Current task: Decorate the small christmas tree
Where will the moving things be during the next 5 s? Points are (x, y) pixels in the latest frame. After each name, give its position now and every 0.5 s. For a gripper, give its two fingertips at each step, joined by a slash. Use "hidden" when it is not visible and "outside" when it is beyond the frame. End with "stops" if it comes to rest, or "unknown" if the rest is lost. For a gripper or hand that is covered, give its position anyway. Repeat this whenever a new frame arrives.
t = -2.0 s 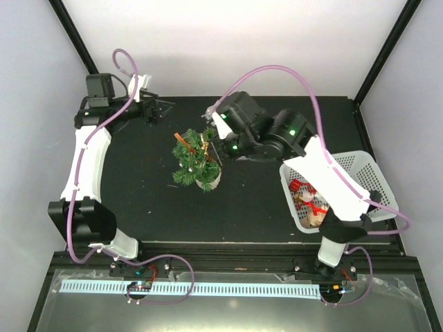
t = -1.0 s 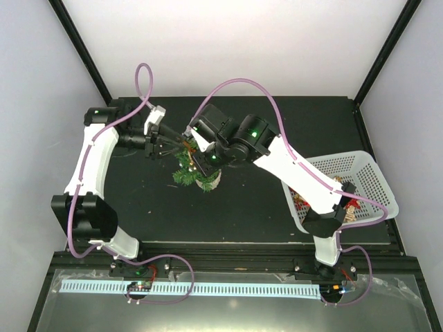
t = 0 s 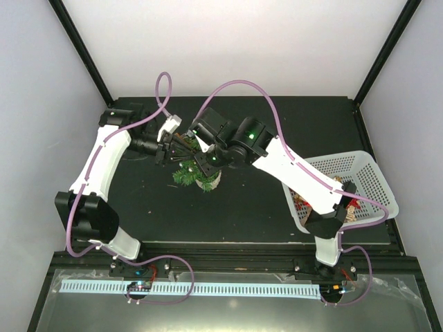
gold berry sprig: (196, 163) (198, 162) (200, 161) (194, 166) (185, 170) (182, 170) (184, 170) stops
robot's left gripper: (195, 154)/(195, 157) (197, 154)/(197, 155) (198, 155)/(198, 155) (186, 157)/(186, 157) (176, 165)/(176, 166) (175, 166)/(176, 166) (178, 165)/(178, 165) (183, 163)/(184, 164) (183, 161)/(184, 163) (177, 154)/(180, 158) (165, 151)/(172, 158)
robot's right gripper: (202, 164)/(205, 162) (203, 165)/(207, 162) (200, 165)/(216, 156) (247, 143)/(268, 138) (251, 152)/(272, 148) (252, 156)/(272, 152) (252, 158)/(272, 154) (252, 158)/(272, 155) (252, 158)/(272, 155) (253, 159)/(273, 155) (262, 160)/(282, 158)

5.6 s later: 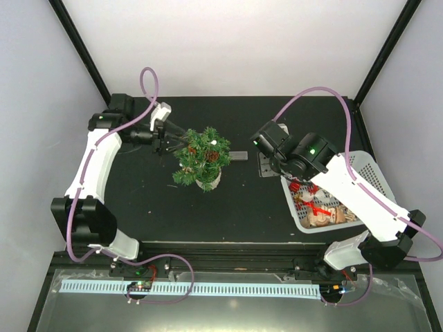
small potted Christmas tree: (201, 159) (201, 159) (201, 159) (201, 159) (201, 159) (201, 157) (212, 164) (225, 175) (231, 187) stops
gold berry sprig: (187, 170) (187, 170) (187, 170) (187, 170) (187, 170) (185, 164) (195, 168) (209, 176) (217, 182) stops
robot's left gripper: (184, 133)/(188, 143) (183, 126)/(190, 136) (188, 125)/(194, 134) (191, 127)/(194, 133) (194, 130)/(195, 130) (199, 124)/(199, 124) (206, 134)/(206, 134) (224, 146)/(224, 146) (236, 158)/(236, 158) stops
robot's right gripper: (262, 163)/(282, 161) (265, 168)/(285, 167) (265, 170)/(284, 168) (264, 170)/(284, 168) (264, 170)/(283, 168) (264, 172)/(283, 171) (264, 174)/(282, 171) (264, 175)/(283, 172) (268, 178)/(287, 176) stops

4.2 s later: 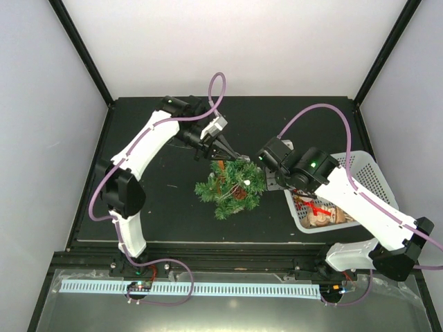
robot's left gripper: (236, 158)/(236, 159) (238, 159)/(238, 159) (241, 152)/(233, 164) (238, 146)/(226, 164) (211, 127)/(203, 149) (200, 129)/(194, 149) (197, 129)/(192, 149) stops
robot's right gripper: (268, 178)/(287, 176) (270, 178)/(289, 176) (270, 172)/(289, 170) (260, 154)/(278, 150) (231, 155)/(242, 149) (231, 153)/(243, 146) (236, 150)/(248, 143) (227, 156)/(237, 146) (225, 161)/(234, 152) (226, 159)/(230, 155) (231, 153)/(231, 153)

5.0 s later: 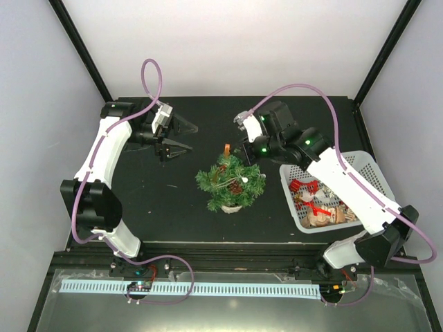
small potted Christmas tree: (230, 183) (228, 170) (228, 165) stops
robot's left gripper: (197, 129)/(191, 150) (197, 129)/(191, 149) (197, 129)/(191, 149) (197, 129)/(191, 149) (197, 130)/(191, 150) (197, 132)/(197, 148) (194, 119)/(203, 134) (195, 120)/(203, 135) (194, 123)/(202, 139) stops
robot's right gripper: (231, 152)/(231, 152) (229, 137)/(230, 137) (229, 130)/(229, 130) (224, 132)/(237, 133) (233, 126)/(254, 127) (299, 159)/(316, 164) (326, 184)/(339, 192) (323, 180)/(334, 187) (325, 180)/(332, 185) (324, 182)/(329, 185) (327, 185)/(328, 186)

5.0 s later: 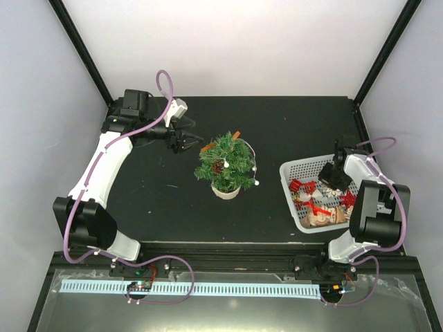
gold berry sprig: (331, 184) (329, 184) (328, 184) (328, 183) (328, 183) (330, 182) (331, 182) (319, 184) (291, 178) (257, 152) (243, 154)
robot's left gripper: (195, 124)/(202, 141) (195, 124)/(202, 141) (196, 125)/(203, 141) (196, 126)/(203, 142) (196, 128)/(203, 143) (197, 128)/(204, 144) (200, 129)/(206, 144) stops
robot's right gripper: (327, 184)/(328, 185) (331, 180)/(331, 180) (323, 181)/(330, 187) (324, 177)/(331, 182) (328, 180)/(334, 184) (331, 181)/(332, 182) (335, 173)/(336, 174) (325, 179)/(326, 180) (293, 168)/(295, 169) (258, 149)/(261, 149) (241, 148)/(244, 149)

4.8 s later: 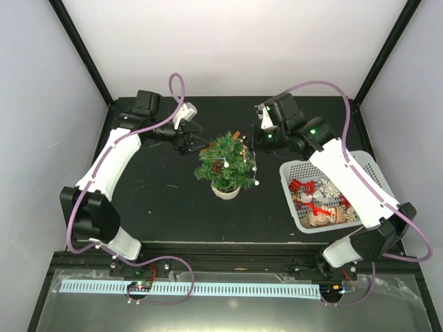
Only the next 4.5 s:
gold berry sprig: (244, 149) (240, 162) (237, 164) stops
robot's right gripper: (244, 142)/(247, 143) (239, 155)/(242, 155) (234, 149)/(236, 149) (232, 149)/(234, 149) (235, 146)/(240, 146) (233, 155)/(236, 155) (232, 163)/(234, 163) (232, 166)/(234, 166) (233, 164)/(236, 163) (242, 164)/(251, 161)

